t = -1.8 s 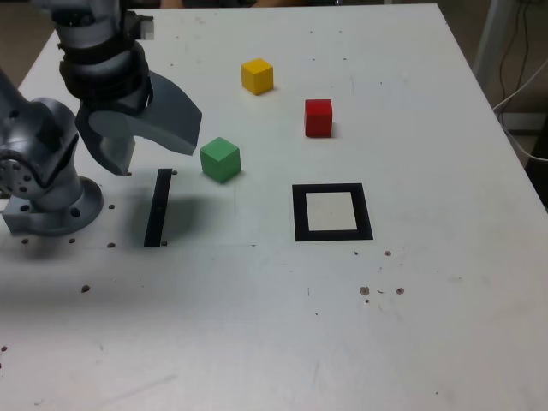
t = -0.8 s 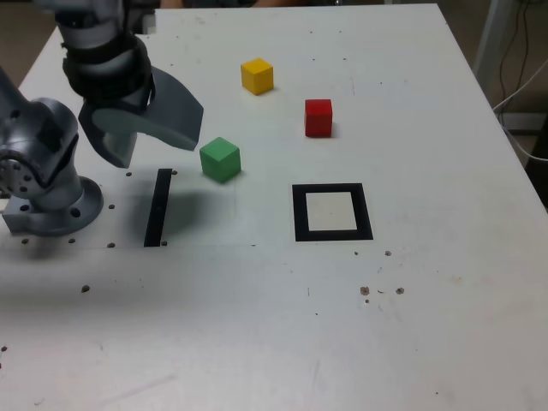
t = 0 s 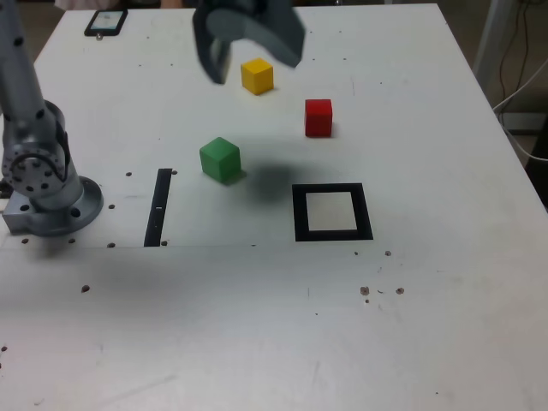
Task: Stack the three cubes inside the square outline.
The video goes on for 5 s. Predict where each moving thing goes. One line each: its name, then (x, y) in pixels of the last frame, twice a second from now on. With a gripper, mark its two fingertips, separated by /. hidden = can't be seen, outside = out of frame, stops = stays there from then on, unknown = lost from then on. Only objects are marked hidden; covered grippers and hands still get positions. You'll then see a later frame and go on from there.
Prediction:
red cube: (319, 118) (319, 118) (319, 118) (319, 118) (319, 118) (315, 116) (315, 108) (316, 128) (318, 175) (320, 191) (322, 196)
gripper: (298, 84)/(225, 73) (356, 83)/(289, 73) (346, 105)/(288, 93) (347, 131)/(296, 119) (342, 128)/(300, 119) (327, 127)/(303, 123) (314, 121)/(303, 119) (322, 129)/(310, 128) (324, 187)/(309, 184) (328, 205)/(306, 200) (352, 214)/(308, 202)

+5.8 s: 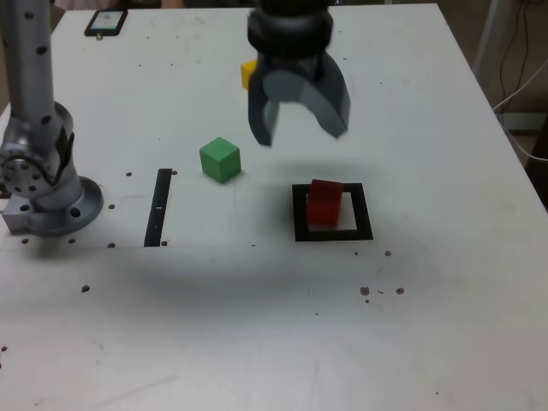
yellow cube: (257, 76) (257, 76) (257, 76) (257, 77) (257, 78) (256, 78) (264, 75) (283, 86) (303, 126) (316, 158) (322, 175)
gripper: (353, 149)/(275, 136) (330, 71)/(262, 74) (294, 52)/(238, 59) (279, 76)/(233, 83) (275, 88)/(239, 93) (268, 83)/(248, 86) (257, 84)/(249, 85) (295, 72)/(285, 73) (318, 125)/(306, 124) (313, 158)/(300, 156) (325, 181)/(312, 179)

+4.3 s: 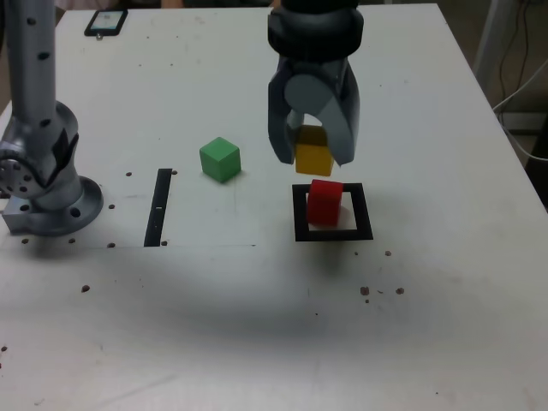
yellow cube: (314, 151) (320, 168) (320, 170) (318, 169) (319, 171) (323, 176) stops
gripper: (318, 156)/(305, 153) (321, 169)/(308, 167) (322, 177)/(309, 175) (326, 177)/(308, 174) (329, 179)/(311, 177) (355, 189)/(315, 183) (383, 188)/(304, 175) (348, 136)/(269, 123) (260, 116)/(186, 96) (232, 152)/(175, 116) (238, 173)/(185, 133)

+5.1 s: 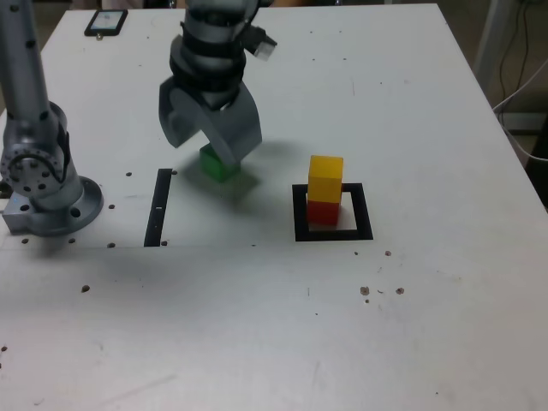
green cube: (220, 159) (222, 159) (224, 159) (229, 150) (246, 110) (281, 88) (300, 114) (313, 135) (316, 148) (319, 158) (319, 158)
gripper: (239, 178)/(187, 139) (238, 185)/(194, 153) (217, 178)/(193, 162) (221, 170)/(212, 164) (238, 125)/(233, 123) (287, 92)/(280, 92) (297, 124)/(289, 123) (306, 147)/(298, 145) (321, 163)/(306, 160) (376, 182)/(295, 164) (365, 164)/(281, 150)

